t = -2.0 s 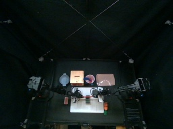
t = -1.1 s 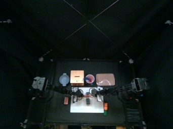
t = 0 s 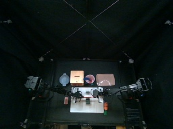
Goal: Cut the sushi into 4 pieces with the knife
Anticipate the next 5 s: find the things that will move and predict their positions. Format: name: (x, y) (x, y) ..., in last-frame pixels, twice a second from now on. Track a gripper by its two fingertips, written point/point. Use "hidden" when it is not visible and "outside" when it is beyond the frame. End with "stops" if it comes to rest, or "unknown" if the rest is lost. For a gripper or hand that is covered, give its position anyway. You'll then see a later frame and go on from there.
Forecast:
red knife: (88, 97) (88, 99) (88, 100) (88, 100) (88, 100) (88, 98) (88, 100) (88, 101) (88, 102) stops
sushi piece: (88, 100) (88, 99) (88, 97) (88, 96) stops
left gripper: (84, 97)/(84, 97) (84, 99)/(84, 100) (84, 100)/(84, 101) (84, 100)/(84, 101) (85, 99)/(85, 100) (85, 97)/(85, 98) (84, 99)/(84, 100) (84, 100)/(84, 101) (84, 102)/(84, 102) stops
right gripper: (93, 97)/(93, 97) (92, 98)/(92, 99) (92, 99)/(92, 100) (92, 99)/(92, 100) (91, 99)/(91, 99) (91, 97)/(91, 98) (92, 99)/(92, 100) (93, 100)/(93, 101) stops

